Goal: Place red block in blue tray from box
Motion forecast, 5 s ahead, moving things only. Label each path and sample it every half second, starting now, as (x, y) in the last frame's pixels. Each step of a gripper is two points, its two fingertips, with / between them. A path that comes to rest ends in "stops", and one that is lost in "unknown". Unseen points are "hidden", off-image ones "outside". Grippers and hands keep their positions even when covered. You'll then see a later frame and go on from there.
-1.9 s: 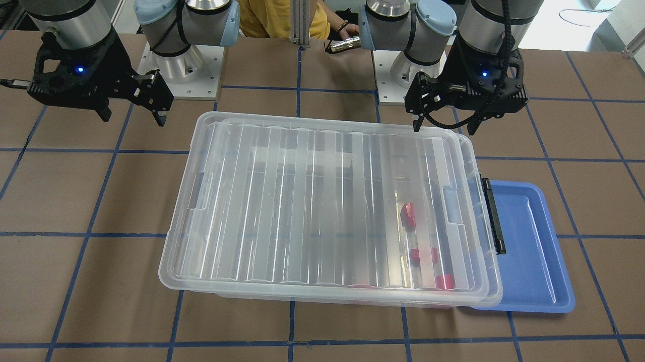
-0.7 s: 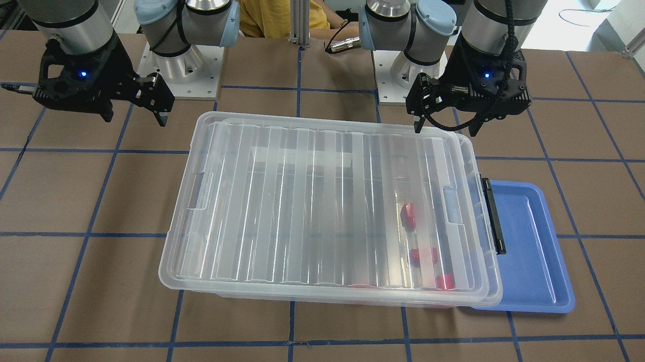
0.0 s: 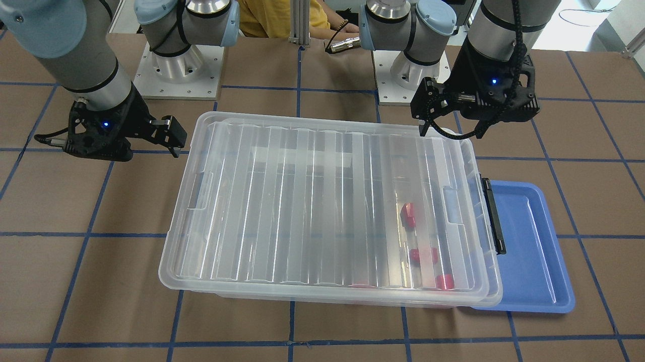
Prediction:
clear plastic box lid: (331, 205) (331, 205) (331, 205) (331, 205) (331, 205) (327, 205) (314, 205) (302, 204) (295, 203) (290, 203) (282, 202)
robot's right gripper: (176, 153)/(131, 148) (188, 167)/(144, 164) (191, 174)/(147, 170) (194, 182)/(151, 179) (195, 187)/(153, 184) (191, 187)/(149, 186) (180, 188)/(136, 189) (167, 190)/(123, 191) (162, 190)/(117, 192) (157, 188)/(111, 190) (149, 187)/(102, 191)

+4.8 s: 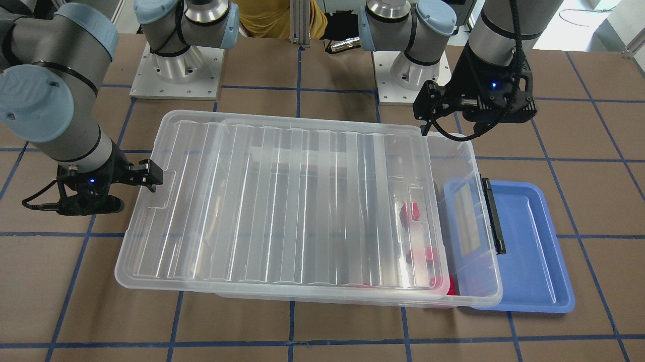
clear plastic box lid: (287, 202) (271, 201) (255, 200) (246, 200) (238, 199) stops
robot's left gripper: (472, 135)/(424, 134) (472, 135)/(424, 134) (471, 136)/(424, 135) (471, 137)/(424, 136) (473, 138)/(425, 137) (464, 145)/(418, 143) (443, 179)/(403, 176) (439, 188)/(401, 185) (440, 193)/(402, 190) (436, 196)/(402, 194) (433, 199)/(401, 197)
robot's right gripper: (152, 187)/(105, 190) (139, 187)/(92, 191) (119, 185)/(71, 190) (103, 183)/(54, 189) (100, 181)/(50, 186) (96, 164)/(42, 164) (122, 147)/(69, 142) (151, 143)/(98, 138) (154, 144)/(103, 138) (151, 144)/(100, 137) (148, 144)/(96, 137)

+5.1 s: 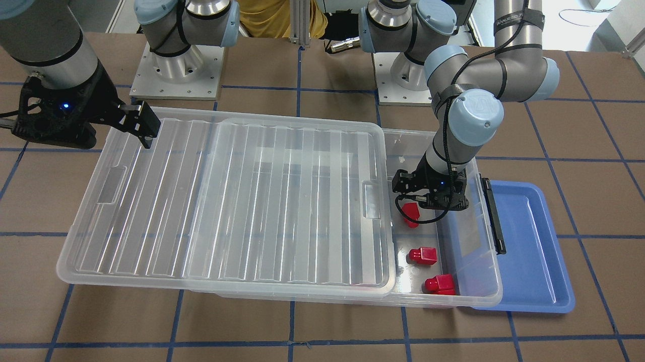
red block: (409, 215) (409, 215) (409, 215) (409, 215) (409, 215) (409, 215) (409, 215) (413, 214) (421, 211) (442, 210) (478, 212)
robot's left gripper: (433, 199)/(401, 197) (429, 200)/(398, 198) (428, 202)/(397, 199) (427, 202)/(397, 200) (430, 203)/(400, 202) (427, 203)/(398, 202) (424, 208)/(399, 208) (417, 210)/(405, 211) (423, 212)/(410, 212) (437, 189)/(423, 190) (482, 175)/(467, 175)
robot's right gripper: (147, 144)/(95, 137) (147, 144)/(94, 137) (147, 144)/(95, 137) (147, 143)/(95, 136) (148, 144)/(96, 137) (149, 144)/(97, 137) (149, 144)/(98, 137) (149, 144)/(98, 137) (147, 144)/(96, 137) (146, 145)/(94, 138) (134, 154)/(83, 146)

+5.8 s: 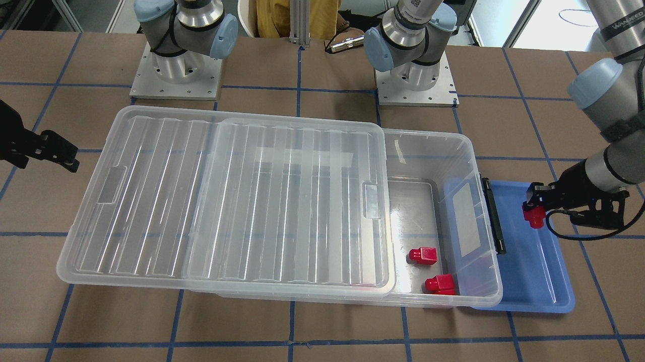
clear plastic box lid: (238, 199) (238, 199) (238, 199) (241, 199) (251, 200) (272, 201) (300, 203) (315, 203) (320, 203) (323, 203) (325, 203)
red block: (534, 214) (524, 227) (516, 233) (510, 233) stops
robot's left gripper: (536, 209)/(523, 207) (528, 225)/(516, 223) (522, 228)/(505, 225) (548, 223)/(513, 218) (545, 191)/(504, 187) (488, 160)/(441, 157) (465, 143)/(417, 138) (467, 142)/(420, 137) stops
robot's right gripper: (74, 168)/(27, 164) (66, 177)/(22, 176) (79, 177)/(35, 177) (91, 177)/(48, 179) (103, 178)/(60, 182) (129, 184)/(86, 187) (157, 186)/(114, 189) (171, 186)/(128, 188) (174, 186)/(131, 188) (175, 186)/(133, 188) (179, 186)/(137, 189)

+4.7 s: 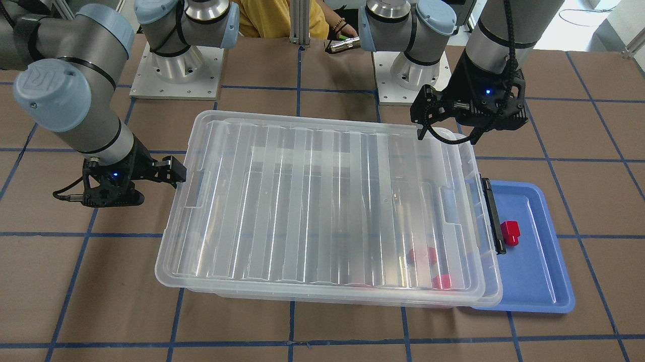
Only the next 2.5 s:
robot's left gripper: (467, 143)/(420, 138) (470, 142)/(423, 138) (470, 139)/(423, 136) (475, 133)/(427, 131) stops
robot's right gripper: (177, 186)/(135, 188) (180, 187)/(137, 189) (172, 183)/(127, 186) (170, 163)/(120, 166) (180, 148)/(132, 146) (175, 139)/(125, 135)

